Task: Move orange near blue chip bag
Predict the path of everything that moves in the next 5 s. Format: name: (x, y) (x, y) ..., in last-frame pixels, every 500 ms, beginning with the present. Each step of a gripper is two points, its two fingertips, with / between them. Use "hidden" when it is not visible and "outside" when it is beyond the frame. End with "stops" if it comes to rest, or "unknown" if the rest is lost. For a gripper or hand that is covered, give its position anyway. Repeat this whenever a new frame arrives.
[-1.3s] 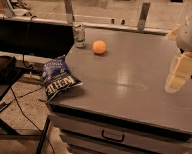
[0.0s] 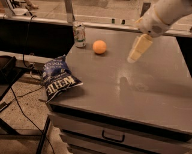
orange: (99, 47) (99, 47) (99, 47) (99, 47) (99, 47) (99, 47) (97, 49) (89, 61) (84, 66) (83, 66) (83, 67)
robot gripper: (130, 61)/(134, 24) (113, 54)/(120, 25) (103, 53)/(112, 29) (98, 54)/(106, 36) (96, 52)/(97, 43) (97, 52)/(97, 43) (94, 54)/(95, 45) (86, 66)/(87, 56) (82, 72)/(83, 61) (81, 72)/(82, 61) (81, 73)/(82, 62)

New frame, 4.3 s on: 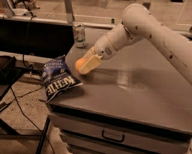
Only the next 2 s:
robot gripper: (81, 72)/(83, 61) (81, 73)/(82, 62) (83, 75)/(84, 57) (88, 76)/(88, 49) (99, 71)/(97, 42)

